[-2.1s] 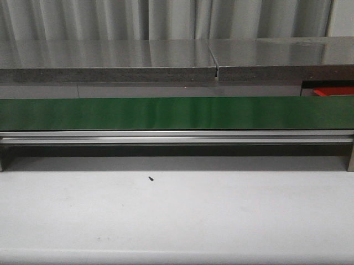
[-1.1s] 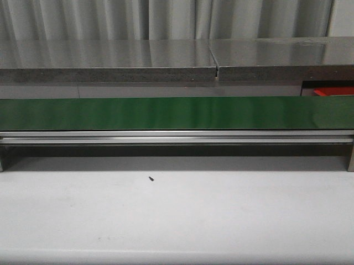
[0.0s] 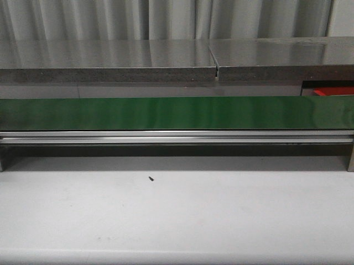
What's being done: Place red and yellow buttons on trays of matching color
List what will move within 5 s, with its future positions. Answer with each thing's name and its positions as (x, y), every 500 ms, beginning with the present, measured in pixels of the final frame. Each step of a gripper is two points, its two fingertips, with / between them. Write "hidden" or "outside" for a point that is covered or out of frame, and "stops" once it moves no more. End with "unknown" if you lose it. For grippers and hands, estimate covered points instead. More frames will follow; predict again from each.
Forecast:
red push button with yellow tab: hidden (0, 99) (14, 97) (32, 97) (51, 97) (70, 97) (89, 97) (109, 97) (128, 96) (148, 96) (168, 96)

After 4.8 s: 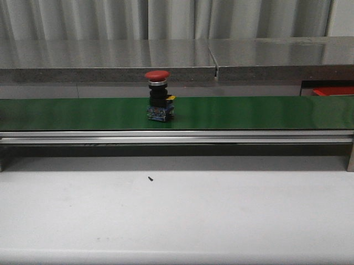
red push button with yellow tab: (160, 96) (180, 96) (201, 96) (222, 96) (242, 96) (260, 96) (281, 95) (301, 95) (318, 94) hidden hidden
yellow push button: hidden hidden (17, 94) (32, 94) (50, 93) (67, 93) (85, 93) (104, 93) (123, 93) (141, 93) (160, 92)
robot's right gripper: outside outside outside outside outside outside outside (313, 65)/(352, 64) (303, 91)/(323, 90) outside outside

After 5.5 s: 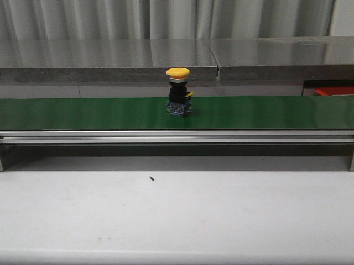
yellow push button: (179, 92) (197, 92) (213, 92) (232, 92) (251, 91) (273, 88) (297, 79) hidden hidden hidden hidden
robot's right gripper: outside outside outside outside (323, 63)/outside (271, 75)/(300, 75) (273, 87)/(288, 87) outside outside outside outside

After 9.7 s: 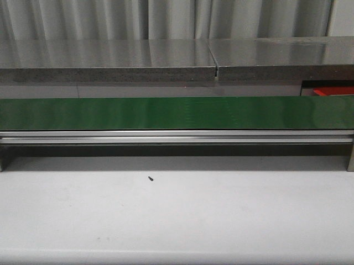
red push button with black body: hidden hidden hidden hidden (1, 98) (10, 97) (28, 96) (48, 96) (67, 96) (86, 96) (105, 96)

